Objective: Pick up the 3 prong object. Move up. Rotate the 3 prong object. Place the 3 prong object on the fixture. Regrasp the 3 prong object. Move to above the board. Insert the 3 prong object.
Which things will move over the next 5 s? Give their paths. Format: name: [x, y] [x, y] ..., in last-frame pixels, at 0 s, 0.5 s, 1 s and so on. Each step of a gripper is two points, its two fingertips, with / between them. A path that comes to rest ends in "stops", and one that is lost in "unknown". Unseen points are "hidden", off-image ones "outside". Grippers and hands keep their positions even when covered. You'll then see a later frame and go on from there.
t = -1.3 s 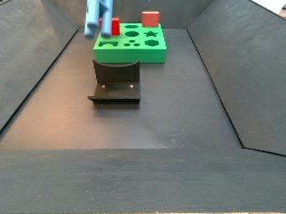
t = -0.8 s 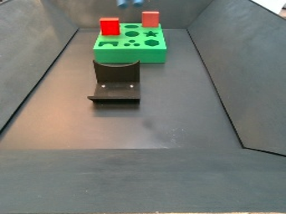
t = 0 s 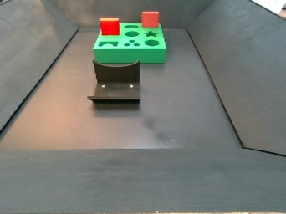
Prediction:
blue three-prong object: hidden hidden hidden hidden [135, 1] [135, 4] [135, 9] [134, 15] [133, 19] [133, 21] [133, 23]
gripper: outside outside outside outside outside outside outside outside [131, 3]/[137, 6] [130, 5]/[136, 8] [131, 7]/[138, 11]

